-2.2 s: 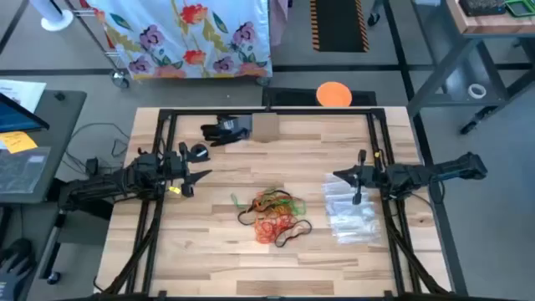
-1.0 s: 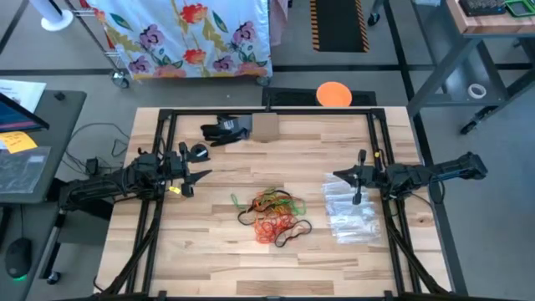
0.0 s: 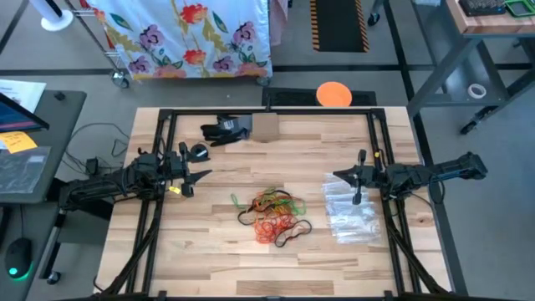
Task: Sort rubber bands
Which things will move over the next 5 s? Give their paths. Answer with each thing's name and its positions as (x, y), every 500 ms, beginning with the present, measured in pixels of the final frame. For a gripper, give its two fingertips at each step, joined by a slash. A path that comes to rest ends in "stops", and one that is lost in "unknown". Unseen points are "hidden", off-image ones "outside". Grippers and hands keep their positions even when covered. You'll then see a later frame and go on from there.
clear zip bag: (344, 185) (344, 185) (344, 185) (344, 185) (344, 185) (344, 185) (344, 185) (344, 185) (344, 185) (342, 183) (326, 174)
robot's left gripper: (211, 161)/(213, 171) (211, 161)/(213, 171) (211, 160)/(212, 169) (204, 149)/(204, 158) (235, 149)/(235, 158) (261, 149)/(261, 158) (311, 166)/(311, 174) (333, 171)/(333, 179) (328, 171)/(328, 178) (325, 174)/(325, 175) (315, 161)/(315, 161)
robot's right gripper: (333, 173)/(333, 173) (333, 173)/(333, 173) (333, 173)/(333, 173) (336, 169)/(336, 169) (336, 162)/(336, 161) (335, 150)/(337, 147) (339, 143)/(341, 141) stops

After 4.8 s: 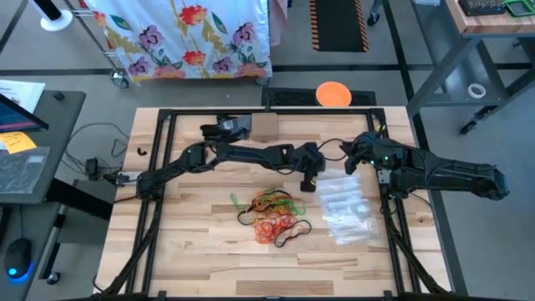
clear zip bag: (339, 181) (308, 163) (266, 161) (259, 174) (263, 183) (263, 185) (263, 185) (265, 185) (263, 179) (258, 168) (256, 160)
robot's left gripper: (322, 169)/(322, 169) (287, 146)/(287, 146) (234, 153)/(234, 153) (247, 172)/(247, 172) (250, 172)/(250, 172) (250, 172)/(250, 172) (250, 172)/(250, 172) (251, 171)/(251, 171) (254, 172)/(255, 179) (243, 137)/(250, 146) (258, 132)/(264, 142)
robot's right gripper: (340, 146)/(342, 143) (338, 142)/(340, 140) (313, 139)/(314, 136) (269, 159)/(270, 156) (263, 171)/(264, 168) (265, 176)/(266, 173) (265, 180)/(266, 177) (265, 179)/(265, 179) (266, 175)/(266, 175) (265, 157)/(265, 157) (261, 144)/(261, 144)

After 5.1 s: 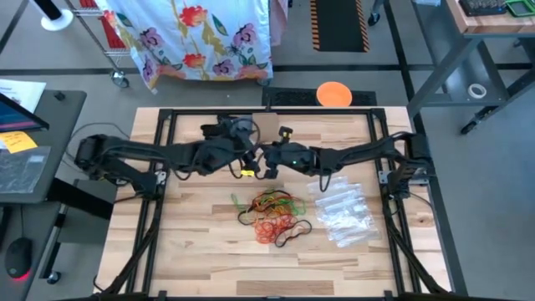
robot's left gripper: (255, 132)/(261, 142) (255, 141)/(259, 151) (247, 138)/(252, 147) (248, 141)/(250, 146) (254, 154)/(254, 154) (252, 151)/(252, 151) (253, 154)/(253, 154) (253, 155)/(253, 155) (254, 158)/(254, 158) (256, 161)/(256, 161) (260, 164)/(260, 164)
robot's right gripper: (259, 147)/(259, 147) (258, 151)/(258, 151) (257, 151)/(257, 151) (259, 149)/(259, 149) (257, 147)/(257, 147) (256, 152)/(257, 148) (255, 157)/(256, 151) (254, 155)/(254, 155) (255, 160)/(255, 159) (259, 160)/(259, 160) (261, 161)/(261, 161)

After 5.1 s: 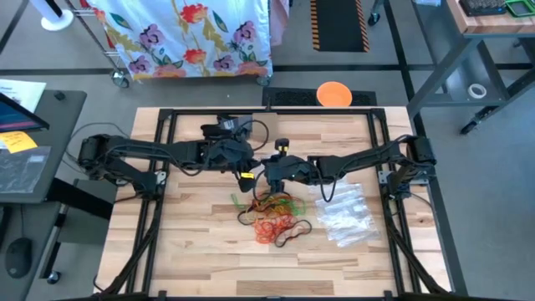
clear zip bag: (262, 166) (264, 167) (264, 168) (264, 170) (263, 170) (250, 165) (231, 171) (222, 176) stops
robot's left gripper: (261, 166)/(261, 166) (263, 165)/(263, 165) (261, 168)/(261, 168) (260, 168)/(260, 168) (257, 167)/(257, 167) (242, 161)/(242, 161) (218, 168)/(218, 168) (206, 169)/(206, 169) (213, 171)/(213, 171) stops
robot's right gripper: (261, 158)/(261, 158) (264, 164)/(264, 164) (263, 171)/(263, 166) (263, 175)/(263, 162) (262, 177)/(263, 163) (269, 171)/(270, 157) (269, 180)/(271, 166) (265, 200)/(269, 187) (274, 203)/(278, 191) (272, 212)/(277, 200) (288, 204)/(297, 194)

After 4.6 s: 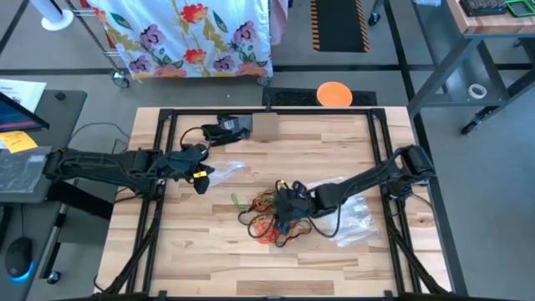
clear zip bag: (223, 173) (225, 173) (225, 173) (225, 173) (226, 175) (231, 186) (235, 198) (237, 201) stops
red rubber band: hidden (283, 202) (283, 202) (283, 202) (278, 200) (255, 190) (247, 179) (245, 183) (244, 190) (242, 192) (240, 196)
robot's left gripper: (214, 169)/(214, 169) (215, 169)/(215, 169) (215, 170)/(215, 170) (215, 170)/(215, 170) (215, 171)/(215, 171) (228, 183)/(228, 183) (232, 192)/(232, 192) (231, 198)/(231, 198) (235, 193)/(235, 193) stops
robot's right gripper: (274, 216)/(280, 204) (289, 204)/(297, 193) (295, 203)/(301, 192) (297, 200)/(300, 196) (290, 203)/(290, 203) (250, 186)/(250, 186) (246, 170)/(246, 170) (246, 172)/(246, 172) (244, 184)/(244, 184) (238, 194)/(238, 194) (243, 188)/(243, 188)

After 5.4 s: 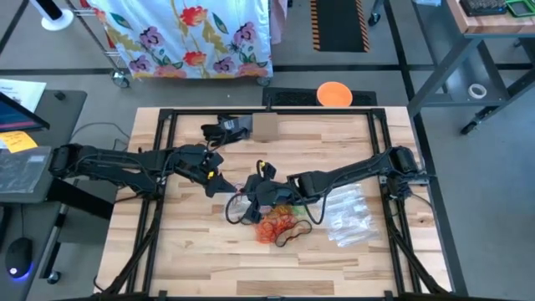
clear zip bag: (238, 201) (237, 203) (233, 205) (231, 206) (231, 206) (231, 206) (232, 204) (232, 203) (227, 184) (217, 177) (217, 179)
red rubber band: (239, 197) (239, 196) (239, 197) (238, 199) (237, 199) (238, 199) (238, 198) (238, 197) (234, 179) (224, 173) (224, 176)
robot's left gripper: (237, 191)/(237, 191) (236, 196)/(236, 196) (236, 195)/(236, 195) (238, 193)/(238, 193) (237, 194)/(237, 194) (236, 195)/(236, 195) (237, 194)/(237, 194) (236, 194)/(236, 194) (221, 175)/(221, 175) (212, 173)/(212, 173) (215, 175)/(215, 175)
robot's right gripper: (241, 190)/(241, 190) (242, 187)/(242, 187) (241, 196)/(241, 196) (242, 208)/(242, 208) (240, 199)/(240, 199) (243, 197)/(245, 190) (245, 201)/(247, 194) (242, 201)/(243, 192) (266, 210)/(266, 202) (270, 213)/(272, 206) (267, 220)/(269, 214)

